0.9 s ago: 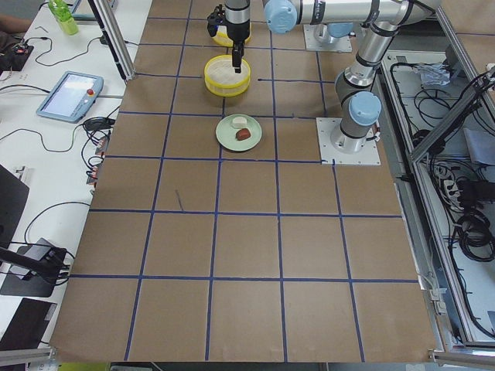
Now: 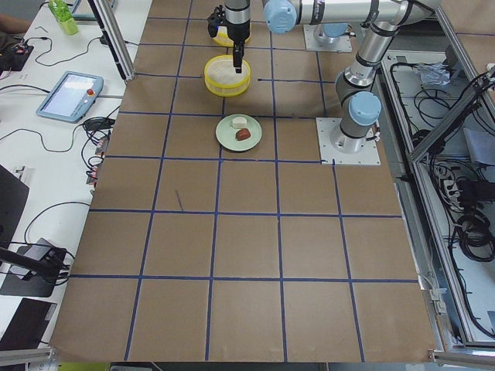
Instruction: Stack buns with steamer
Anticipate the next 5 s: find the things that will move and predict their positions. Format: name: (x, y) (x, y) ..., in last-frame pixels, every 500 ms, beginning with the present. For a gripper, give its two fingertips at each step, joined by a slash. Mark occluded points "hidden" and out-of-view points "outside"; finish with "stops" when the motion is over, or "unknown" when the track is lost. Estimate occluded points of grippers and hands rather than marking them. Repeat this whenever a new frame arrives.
white bun: (240, 122) (240, 122) (240, 122) (240, 122) (239, 118) (234, 103) (230, 89) (229, 85) (229, 82) (229, 79) hidden
yellow steamer basket: (230, 28) (230, 28) (230, 28) (230, 28) (229, 28) (224, 28) (218, 28) (219, 32) (219, 36) (220, 41) (221, 51)
right gripper: (238, 73)/(236, 66) (237, 83)/(234, 77) (235, 97)/(233, 90) (233, 113)/(233, 107) (231, 120)/(231, 114) (229, 104)/(229, 99) (227, 89)/(227, 84) (224, 92)/(225, 86) (222, 94)/(223, 89) (221, 99)/(222, 93) (230, 119)/(232, 112)
left gripper: outside outside outside outside (228, 16)/(228, 12) (224, 15)/(224, 12) (220, 15)/(220, 12) (220, 19)/(220, 16) (221, 23)/(221, 20) (222, 28)/(222, 25) (224, 38)/(224, 34)

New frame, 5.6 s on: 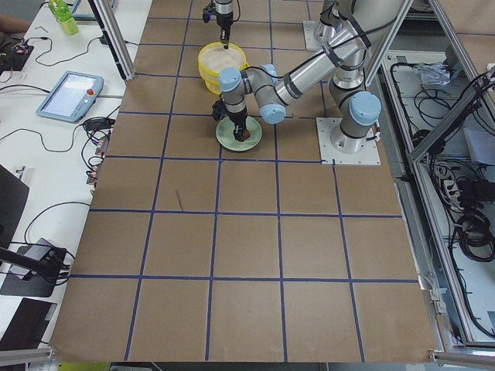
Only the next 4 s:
brown bun: (243, 134) (237, 112) (231, 90) (227, 68) (227, 54) (228, 51) (228, 61) (228, 70) (228, 70)
right gripper: (240, 141)/(243, 134) (235, 116)/(238, 110) (231, 92)/(233, 87) (227, 69)/(228, 65) (227, 56)/(228, 51) (225, 50)/(226, 46) (221, 56)/(221, 51) (219, 61)/(219, 55) (237, 60)/(234, 54)

